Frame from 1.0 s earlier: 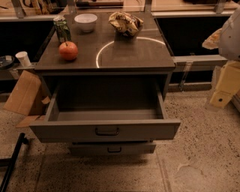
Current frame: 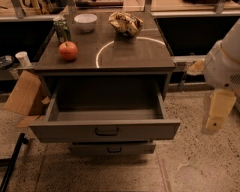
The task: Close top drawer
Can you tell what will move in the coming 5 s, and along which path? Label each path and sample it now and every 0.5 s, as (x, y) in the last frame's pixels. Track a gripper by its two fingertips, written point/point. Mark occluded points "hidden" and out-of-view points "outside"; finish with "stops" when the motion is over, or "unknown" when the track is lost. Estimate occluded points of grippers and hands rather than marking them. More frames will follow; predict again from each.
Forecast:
gray drawer with black handle: (106, 110) (106, 110) (106, 110) (106, 110) (106, 110) (106, 110) (105, 109) (105, 109) (105, 109) (105, 102) (106, 96)
robot gripper with yellow fingers: (187, 72)/(209, 132) (175, 98)/(199, 158) (170, 113)/(193, 176) (155, 132)/(178, 183) (151, 146)/(162, 171) (148, 150)/(150, 155) (143, 140)/(144, 144) (143, 140)/(145, 144) (141, 137)/(145, 149) (139, 121)/(150, 154) (136, 108)/(150, 146)

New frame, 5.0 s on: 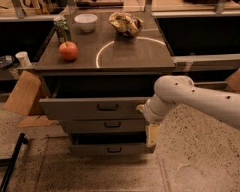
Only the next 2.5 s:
gray drawer with black handle: (106, 96) (106, 93) (106, 92) (106, 91) stops
robot gripper with yellow fingers: (136, 108)/(150, 146) (136, 108)/(143, 129) (137, 108)/(138, 112) (136, 104)/(139, 111) (135, 101)/(142, 120) (135, 100)/(145, 127)

